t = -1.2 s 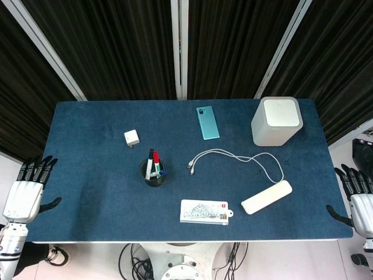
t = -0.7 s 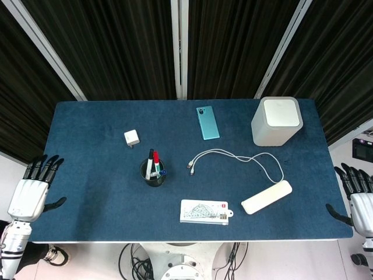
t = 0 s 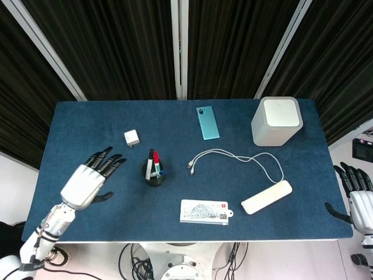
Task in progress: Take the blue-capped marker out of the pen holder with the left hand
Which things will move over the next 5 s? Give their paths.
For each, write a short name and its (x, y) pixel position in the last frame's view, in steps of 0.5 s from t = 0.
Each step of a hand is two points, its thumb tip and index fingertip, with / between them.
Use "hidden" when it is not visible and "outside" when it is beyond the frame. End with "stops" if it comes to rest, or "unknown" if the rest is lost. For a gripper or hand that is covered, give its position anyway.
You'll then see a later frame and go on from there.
blue-capped marker: (158, 174) (158, 174) (158, 174) (158, 174) (158, 174) (157, 174) (157, 175) (139, 167) (107, 153) (100, 145) (117, 149)
left robot hand: (112, 193)/(126, 159) (154, 187)/(170, 164) (160, 178)/(171, 161) (160, 177)/(169, 163) (161, 176)/(169, 165) (160, 177)/(168, 165) (160, 178)/(168, 166) (146, 172)/(150, 161) (116, 156)/(118, 148) (108, 150)/(109, 142) (117, 150)/(124, 129)
right robot hand: (325, 203)/(334, 166) (331, 201)/(342, 163) (333, 201)/(344, 163) (333, 201)/(344, 164) (332, 202)/(342, 165) (331, 202)/(341, 165) (332, 202)/(342, 165) (331, 202)/(341, 164) stops

